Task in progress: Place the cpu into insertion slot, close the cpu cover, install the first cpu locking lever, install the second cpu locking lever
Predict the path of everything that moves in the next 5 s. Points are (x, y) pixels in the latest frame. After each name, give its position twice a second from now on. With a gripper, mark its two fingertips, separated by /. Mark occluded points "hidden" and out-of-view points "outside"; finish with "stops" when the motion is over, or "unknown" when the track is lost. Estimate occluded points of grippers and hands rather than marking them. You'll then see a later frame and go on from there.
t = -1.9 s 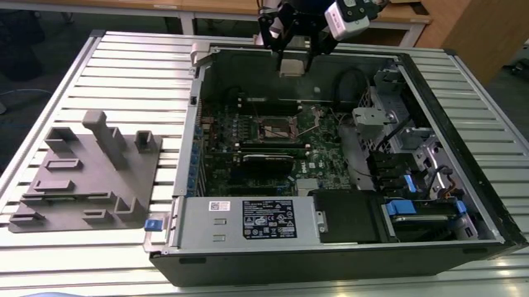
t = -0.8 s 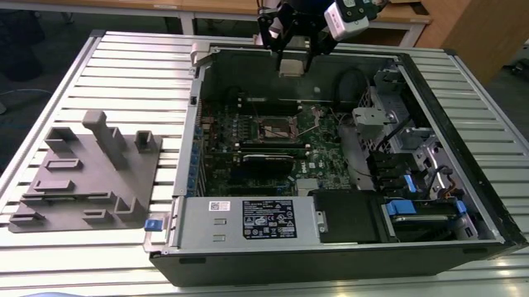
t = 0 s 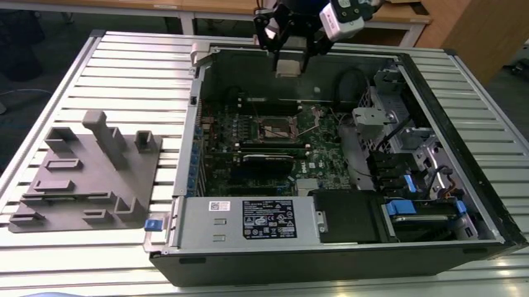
silver square CPU: (288, 68) (284, 71) (283, 74) (283, 74) (282, 75) stops
gripper: (301, 69)/(277, 67) (296, 71)/(272, 70) (295, 75)/(271, 73) (295, 75)/(271, 73) stops

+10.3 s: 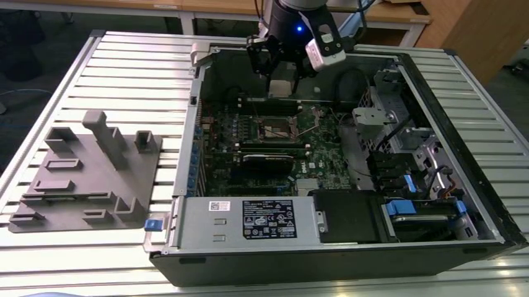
silver square CPU: (280, 88) (280, 90) (279, 93) (279, 93) (279, 94) (279, 97) (279, 99) stops
gripper: (292, 89)/(269, 88) (292, 90)/(269, 89) (291, 93)/(269, 91) (291, 93)/(269, 92) (291, 94)/(269, 92) (291, 97)/(268, 95) (290, 100)/(268, 98) stops

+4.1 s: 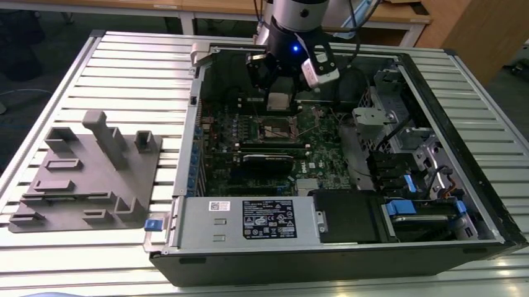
gripper: (290, 101)/(268, 100) (290, 102)/(268, 101) (290, 102)/(268, 101) (289, 103)/(268, 102) (289, 103)/(268, 102) (289, 103)/(268, 102) (289, 104)/(267, 103) (289, 107)/(267, 106) (288, 110)/(267, 109) stops

